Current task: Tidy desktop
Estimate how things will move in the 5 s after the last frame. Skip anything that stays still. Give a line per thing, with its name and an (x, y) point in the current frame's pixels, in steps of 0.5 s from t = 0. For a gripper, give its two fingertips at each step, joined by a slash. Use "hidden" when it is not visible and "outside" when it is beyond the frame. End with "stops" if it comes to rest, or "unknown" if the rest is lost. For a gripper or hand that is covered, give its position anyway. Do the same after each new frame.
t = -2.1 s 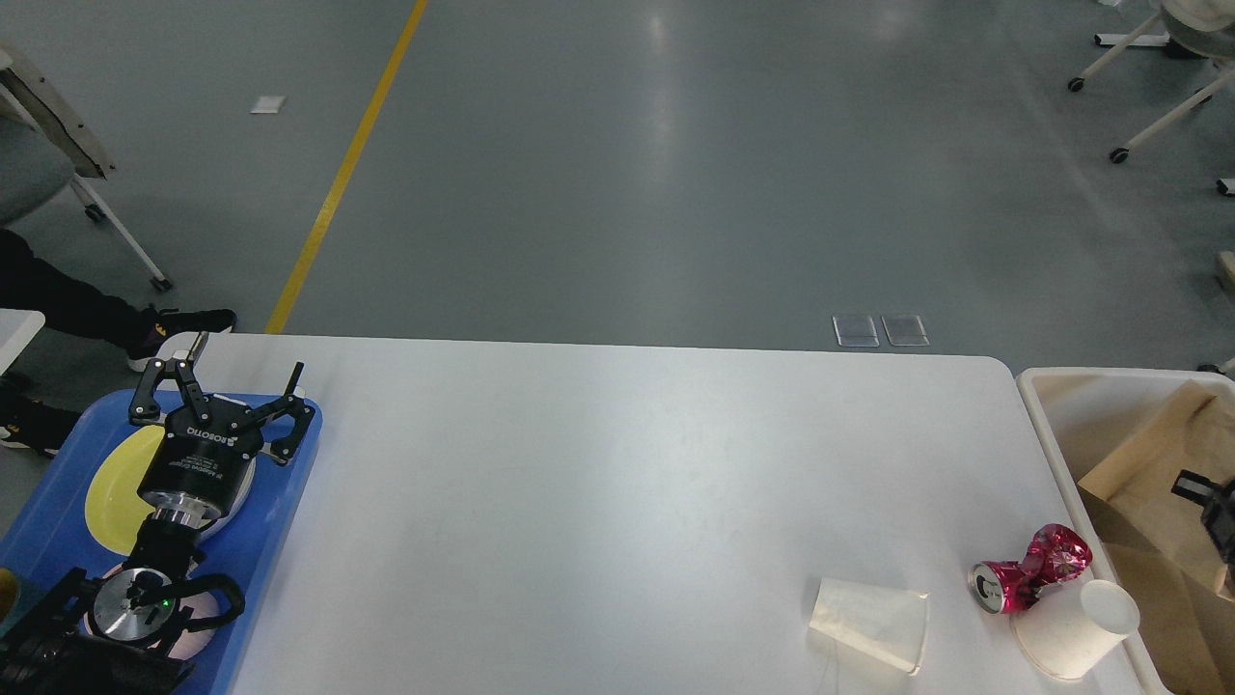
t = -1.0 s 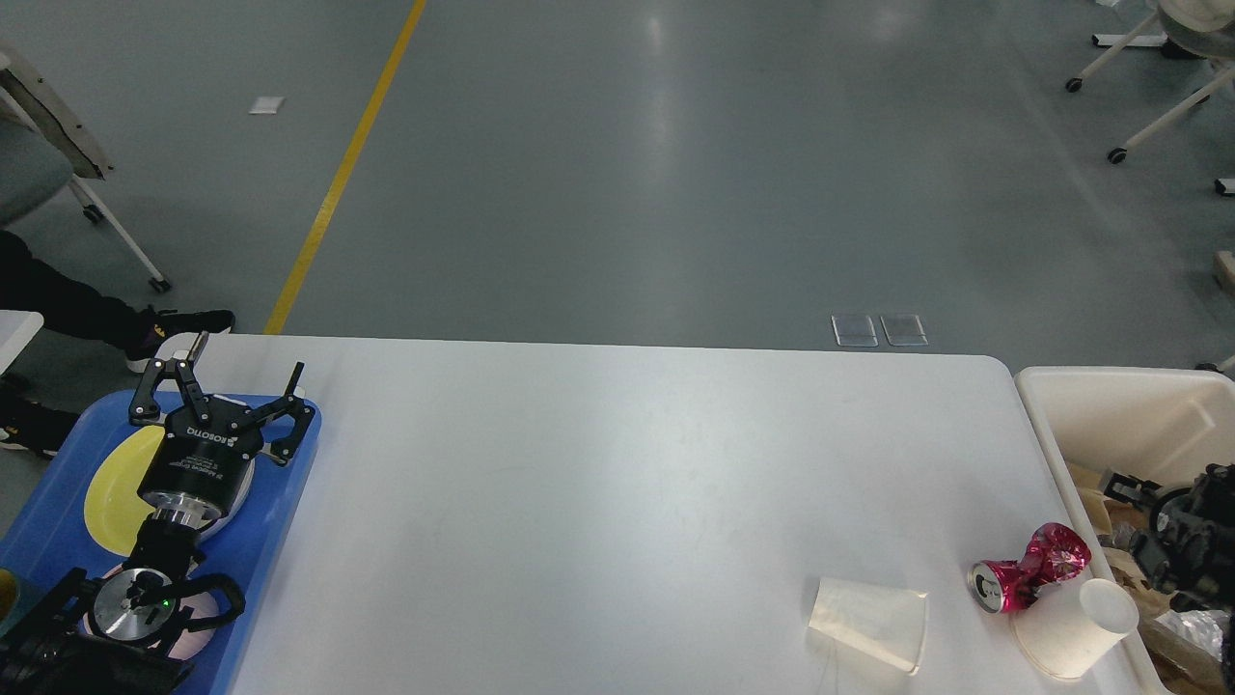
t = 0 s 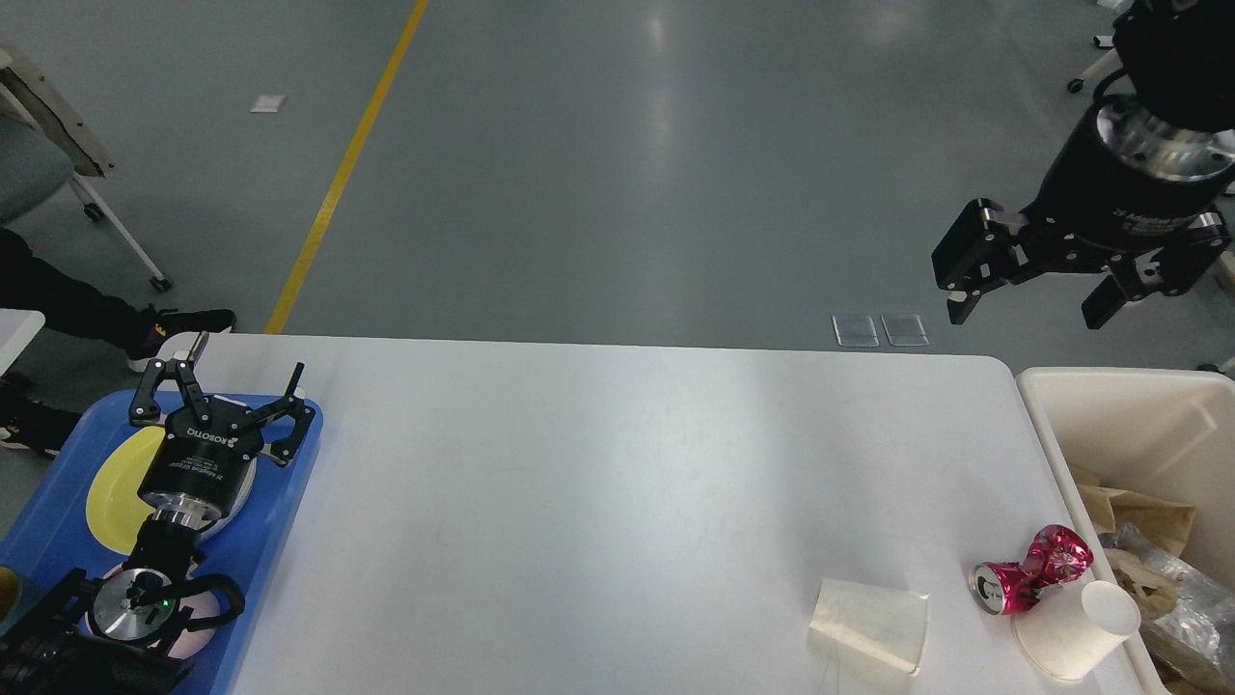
robot's right gripper: (968, 315)/(1094, 315) (964, 364)/(1099, 368) (1055, 455)/(1178, 487) (1072, 554)/(1174, 593) (1062, 597)/(1155, 641) (1056, 586)/(1148, 632) (1046, 561)/(1138, 608) (1127, 412)/outside (1144, 348)/outside (1095, 451)/(1210, 503) (1035, 546)/(1128, 603)

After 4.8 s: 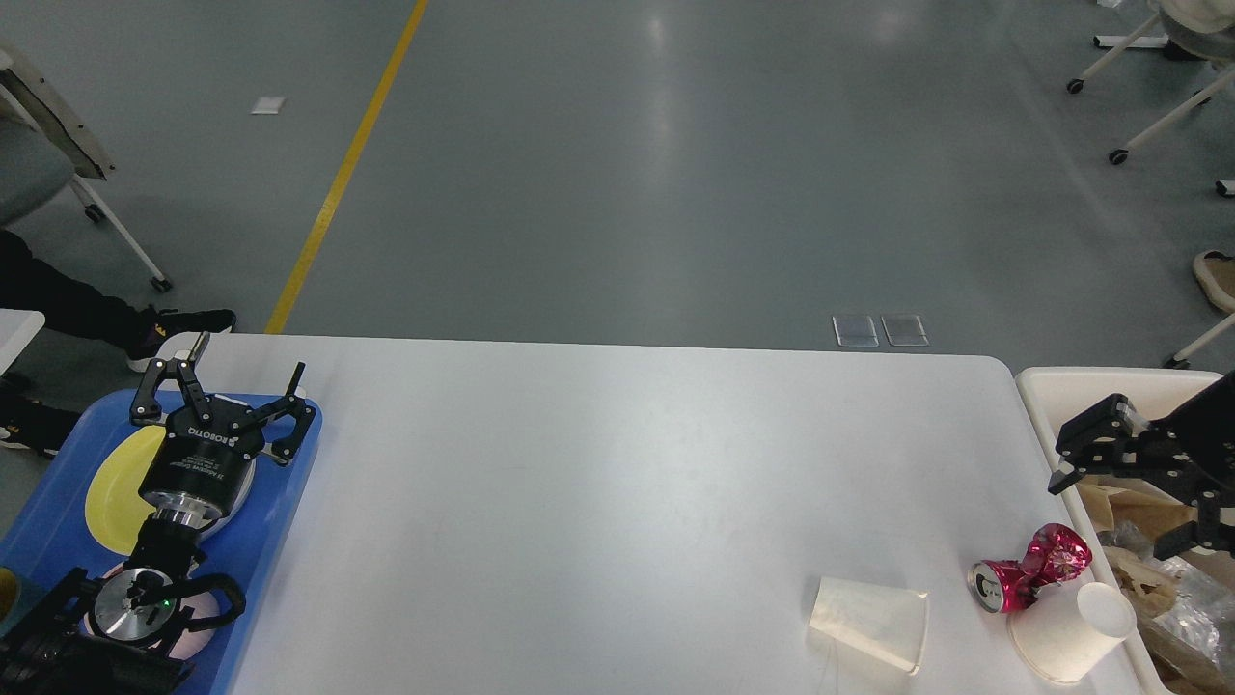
white paper cup: (1071, 633) (1071, 633) (1077, 637) (1076, 636) (1086, 627) (1142, 583) (1185, 516) (1223, 501) (1231, 583) (1209, 607) (1180, 609)
robot's right gripper: (1049, 504)/(1147, 561) (1063, 590)/(1157, 649) (1079, 599)/(1172, 657) (1052, 615)/(1110, 652) (1079, 639)/(1087, 644) (1129, 602)/(1138, 608) (1215, 480)/(1215, 480) outside outside (1220, 630)/(1220, 630) (1181, 597)/outside

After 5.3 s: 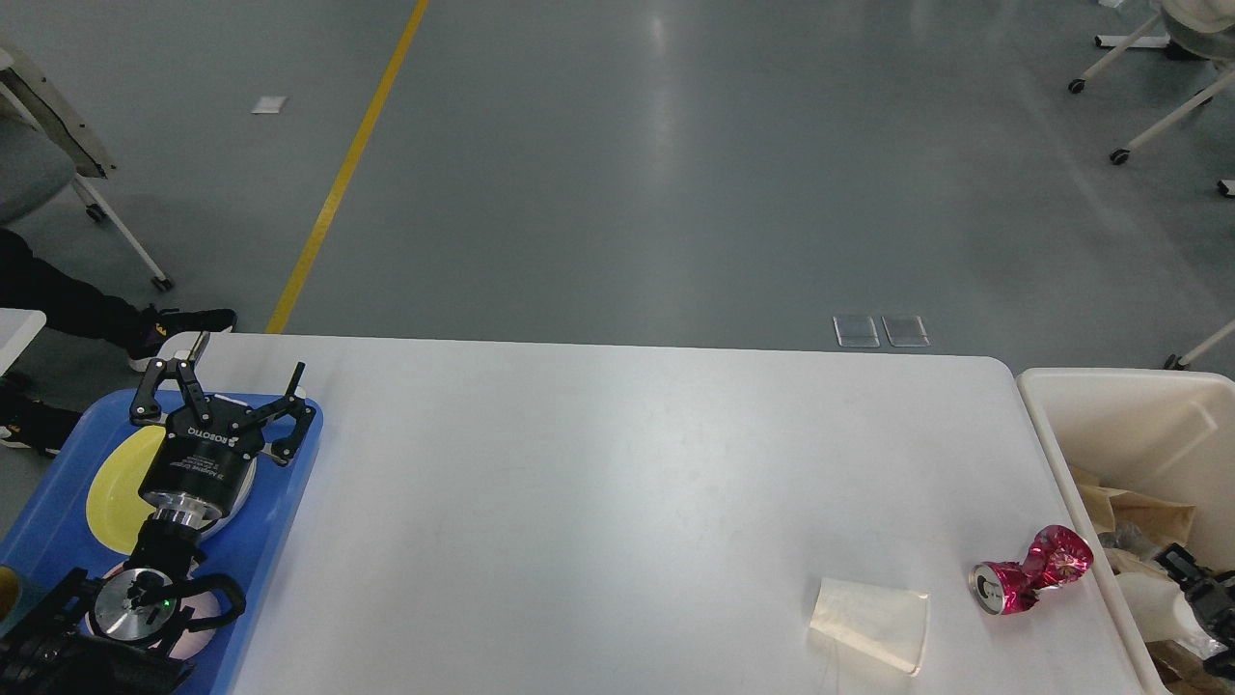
flattened white paper cup: (868, 625) (868, 625) (868, 625) (868, 625) (868, 625) (868, 625) (868, 625) (868, 625) (860, 622) (855, 609) (866, 548)
robot's right gripper: (1179, 576)/outside (1163, 524)/outside (1121, 398)/(1226, 428) (951, 355)/(1079, 357) (884, 415)/(1004, 410) (882, 484)/(984, 481) (855, 579)/(910, 526) (871, 654)/(910, 593) (867, 652)/(903, 604) (876, 631)/(876, 631) (846, 602)/(846, 602)

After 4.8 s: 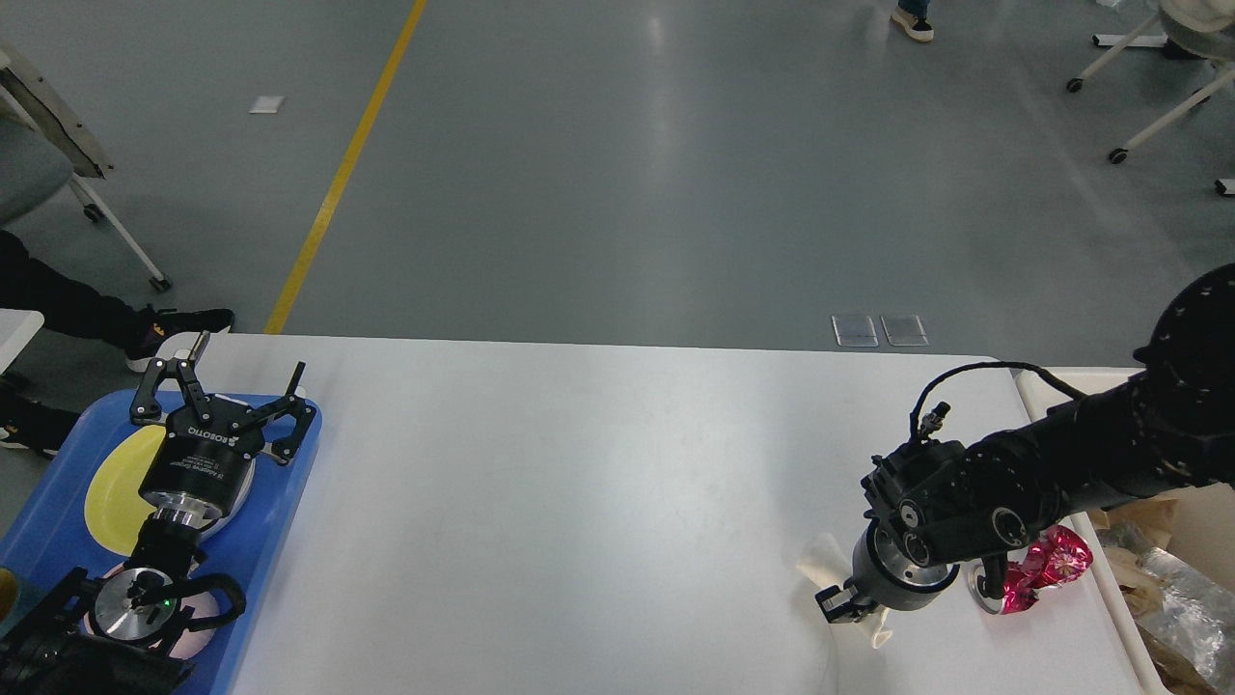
flattened white paper cup: (849, 589) (900, 465) (936, 400) (1096, 430) (1189, 526) (1199, 577) (1205, 588) (1183, 636) (1186, 646) stops
robot's right gripper: (859, 617)/(859, 617) (900, 488)/(900, 488) (948, 416)/(948, 416) (1076, 425)/(1076, 425) (1208, 535)/(1208, 535) (1174, 611)/(1174, 611) (1157, 582)/outside (1154, 573)/outside (1119, 481)/(1220, 521) (971, 402)/(1090, 410) (928, 420)/(1060, 423)

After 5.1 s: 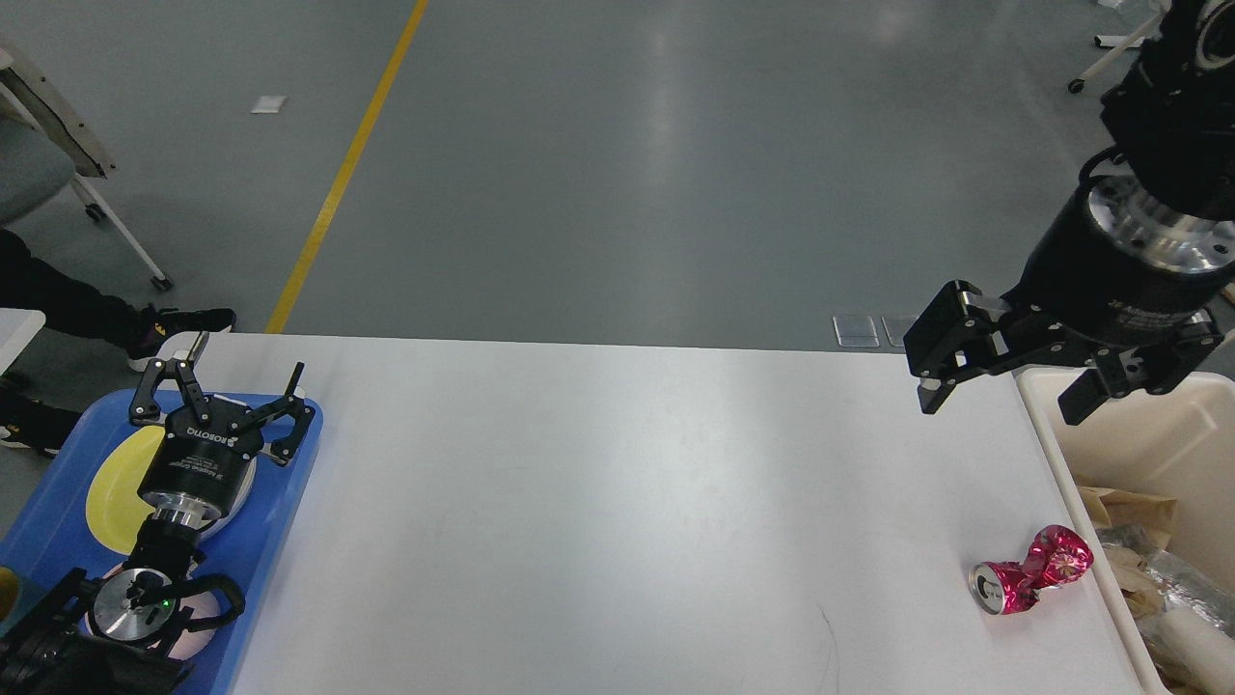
crushed red can: (1030, 571) (1030, 571) (1030, 571) (1030, 571) (1030, 571) (1029, 568) (1036, 571) (1038, 568) (1070, 502) (1119, 522) (1171, 587)
robot's right gripper: (938, 396)/(1069, 403) (971, 372)/(1095, 398) (1029, 478)/(1124, 530) (1007, 535)/(1084, 588) (992, 540)/(1061, 594) (1008, 554)/(1038, 580) (1015, 574)/(1015, 574) (1023, 576)/(1023, 576) (1060, 497)/(1060, 497) (1209, 497)/(1209, 497) outside

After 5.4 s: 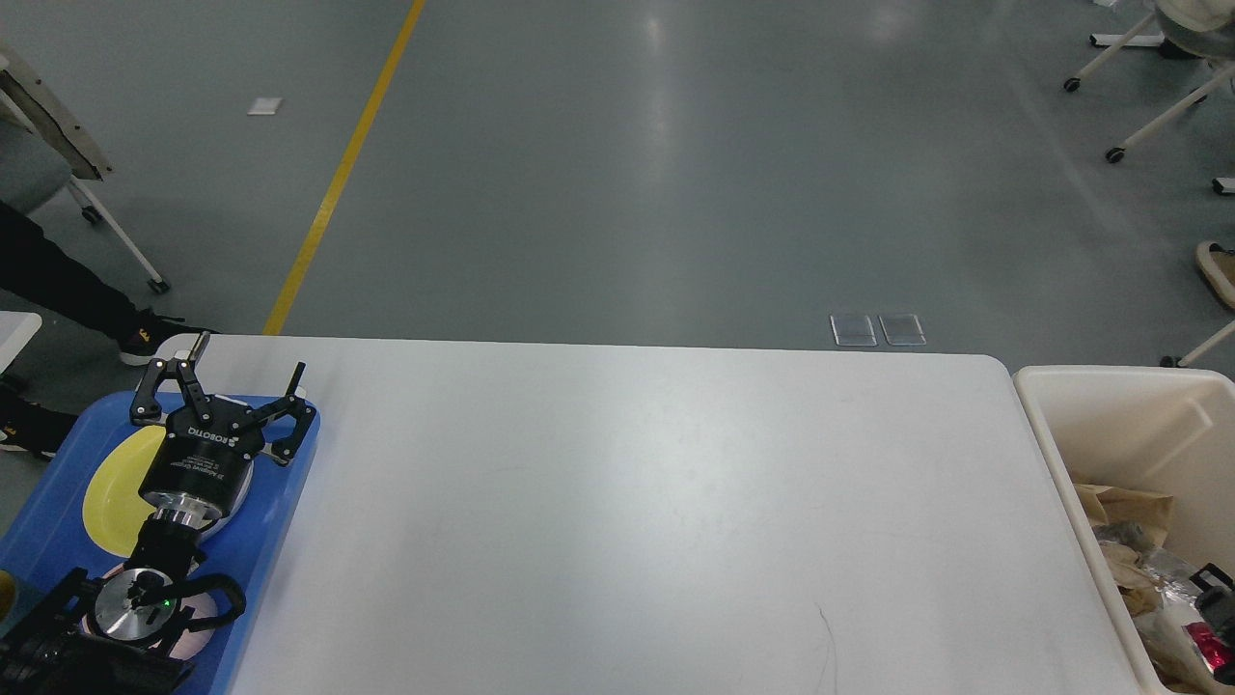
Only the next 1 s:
crushed red can: (1214, 639) (1184, 641) (1168, 624)
robot's right gripper: outside (1210, 588)/outside (1203, 472)/outside

